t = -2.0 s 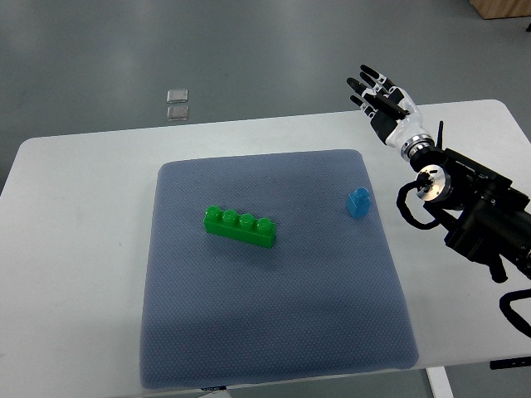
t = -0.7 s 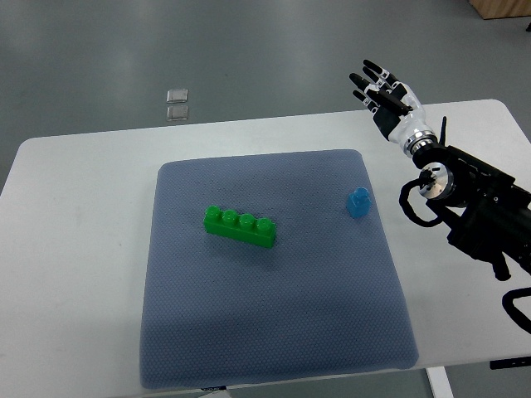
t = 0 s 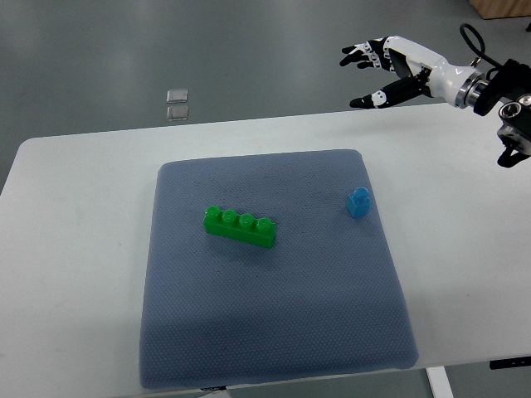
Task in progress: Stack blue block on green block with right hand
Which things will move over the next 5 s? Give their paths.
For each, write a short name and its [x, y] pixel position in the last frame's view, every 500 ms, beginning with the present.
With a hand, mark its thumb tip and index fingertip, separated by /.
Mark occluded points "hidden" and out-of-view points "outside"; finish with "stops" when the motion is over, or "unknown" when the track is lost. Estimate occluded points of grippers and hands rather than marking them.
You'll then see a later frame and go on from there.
right robot hand: [351, 104]/[341, 64] [358, 175]/[325, 152] [365, 204]/[333, 185] [370, 206]/[339, 188] [372, 208]/[343, 190] [371, 210]/[343, 191] [370, 210]/[343, 191] [370, 211]/[344, 191] [369, 209]/[344, 192] [364, 204]/[344, 192] [358, 201]/[341, 187]

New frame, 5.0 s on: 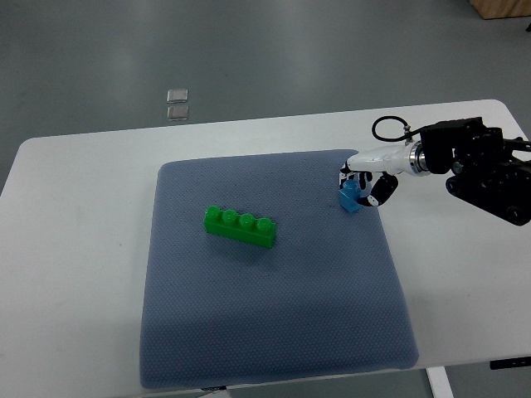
blue block: [350, 197] [322, 183] [294, 169] [241, 191] [242, 204] [243, 211] [243, 212] [242, 218] stops
right robot hand: [358, 201]/[341, 187] [331, 187]/[312, 174] [303, 173]/[283, 161] [251, 194]/[228, 183] [252, 208]/[230, 197] [253, 214]/[231, 203] [254, 215]/[232, 205] [252, 221]/[229, 211] stops

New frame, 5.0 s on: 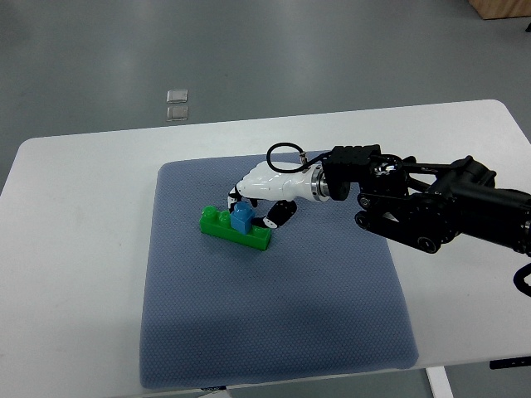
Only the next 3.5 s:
right robot hand: [252, 221]/[230, 211] [251, 225]/[229, 214] [251, 222]/[228, 212] [253, 219]/[229, 208] [264, 213]/[234, 194] [269, 177]/[239, 153] [265, 98]/[252, 61] [294, 61]/[304, 32]

